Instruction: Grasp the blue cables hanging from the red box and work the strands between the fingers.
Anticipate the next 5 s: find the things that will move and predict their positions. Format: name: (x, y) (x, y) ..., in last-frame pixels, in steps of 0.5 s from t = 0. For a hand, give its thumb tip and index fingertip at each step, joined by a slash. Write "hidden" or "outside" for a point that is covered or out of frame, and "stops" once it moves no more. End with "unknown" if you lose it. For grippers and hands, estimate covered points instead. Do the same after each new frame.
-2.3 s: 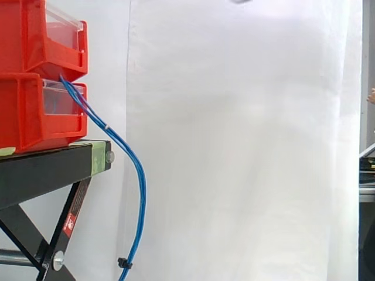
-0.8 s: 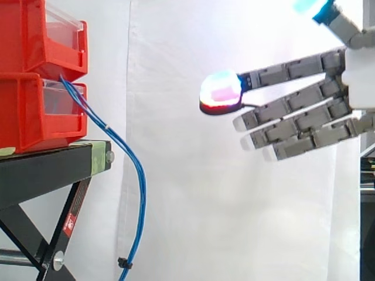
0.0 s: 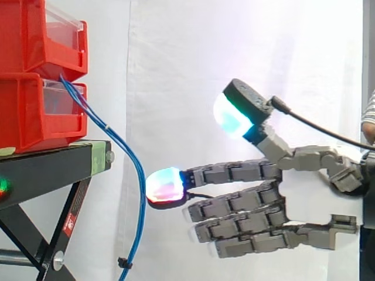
blue cable bundle: (136, 163) (136, 163) (136, 163) (133, 163) (128, 163) (131, 164) (133, 164) stops
five-fingered robot hand: (220, 101)/(148, 188) (186, 105)/(122, 188) (154, 107)/(95, 186) (124, 106)/(61, 186) (105, 132)/(43, 211) (104, 151)/(44, 229) (116, 155)/(51, 234) (135, 149)/(60, 229) (154, 143)/(69, 223) (167, 140)/(82, 221) (173, 121)/(85, 199)

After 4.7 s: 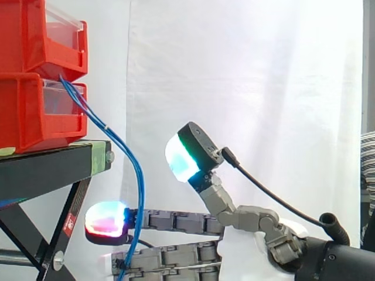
blue cable bundle: (134, 163) (134, 163) (135, 163) (135, 163) (135, 163) (132, 163) (128, 164) (134, 162) (148, 157) (157, 161) (159, 168)
five-fingered robot hand: (172, 140)/(87, 221) (174, 108)/(84, 184) (177, 76)/(80, 147) (179, 60)/(79, 131) (182, 64)/(82, 138) (181, 70)/(81, 145) (176, 72)/(75, 148) (169, 75)/(69, 152) (165, 80)/(68, 157) (158, 89)/(65, 169) (146, 107)/(60, 190)

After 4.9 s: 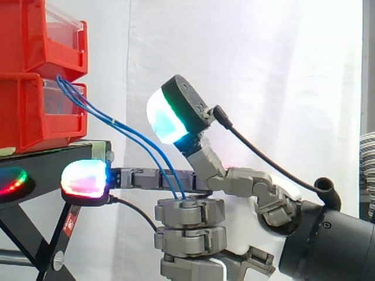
blue cable bundle: (164, 164) (141, 184) (158, 183) (182, 172) (201, 139) (202, 129) stops
five-fingered robot hand: (153, 97)/(63, 180) (117, 146)/(45, 233) (138, 148)/(62, 234) (157, 117)/(81, 215) (171, 68)/(103, 180) (168, 56)/(103, 171) stops

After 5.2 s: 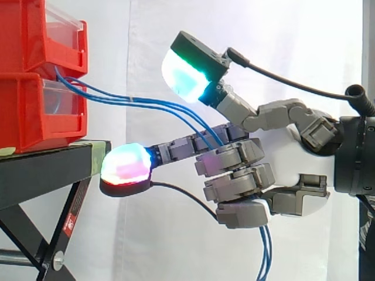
blue cable bundle: (201, 129) (201, 129) (195, 115) (187, 89) (191, 76) (195, 63) (198, 53) (200, 46) (202, 39) (219, 44) (217, 42)
five-fingered robot hand: (167, 56)/(103, 170) (167, 56)/(103, 170) (149, 37)/(94, 149) (125, 6)/(84, 110) (129, 4)/(99, 90) (133, 1)/(113, 70) (136, 0)/(124, 53) (135, 0)/(129, 41) (134, 0)/(135, 30) (151, 1)/(156, 51) (151, 5)/(158, 45)

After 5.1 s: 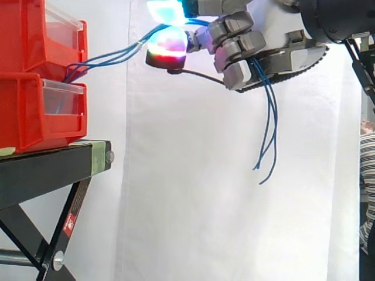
blue cable bundle: (216, 41) (209, 35) (214, 33) (214, 32) (214, 31) (214, 30) (214, 33) (217, 34) (216, 32) (214, 27) (213, 25)
five-fingered robot hand: (150, 6)/(157, 42) (144, 0)/(148, 33) (147, 0)/(150, 28) (148, 0)/(148, 29) (148, 0)/(144, 30) (149, 0)/(144, 31) (150, 9)/(146, 33) (153, 15)/(149, 34) (152, 7)/(148, 29) (150, 2)/(149, 14) (150, 0)/(151, 5)

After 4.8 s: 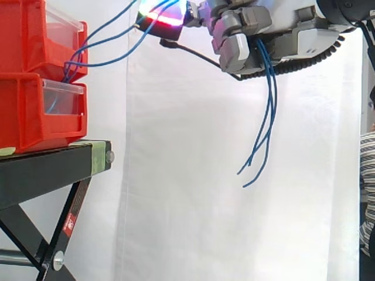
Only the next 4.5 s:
blue cable bundle: (212, 25) (215, 25) (213, 25) (213, 25) (207, 26) (193, 34) (192, 40) (203, 48) (217, 61) (220, 65)
five-fingered robot hand: (149, 0)/(150, 5) (152, 0)/(154, 6) (154, 0)/(156, 3) (152, 0)/(154, 4) (143, 0)/(147, 11) (127, 0)/(134, 22) (121, 5)/(131, 33) (123, 18)/(141, 50) (139, 44)/(159, 70) (140, 52)/(163, 76)

